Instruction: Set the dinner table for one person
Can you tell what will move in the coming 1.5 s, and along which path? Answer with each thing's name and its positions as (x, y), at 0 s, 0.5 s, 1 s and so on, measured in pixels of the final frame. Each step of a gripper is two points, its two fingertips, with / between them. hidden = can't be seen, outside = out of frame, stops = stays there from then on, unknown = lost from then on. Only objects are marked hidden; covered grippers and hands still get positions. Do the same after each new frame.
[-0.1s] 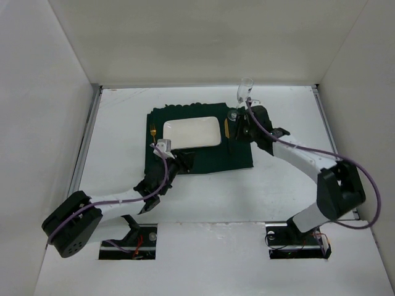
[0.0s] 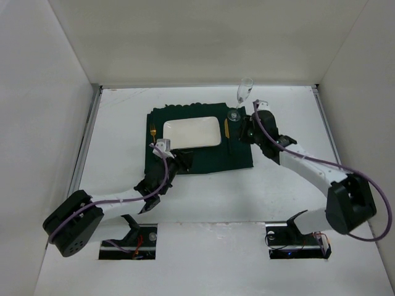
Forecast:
robot's left gripper: (185, 151)/(192, 151) (163, 150)/(171, 148) (126, 167)/(135, 160) (126, 171)/(134, 163)
robot's right gripper: (236, 133)/(239, 133) (265, 144)/(266, 144) (264, 142)/(269, 146) (263, 140)/(270, 145)

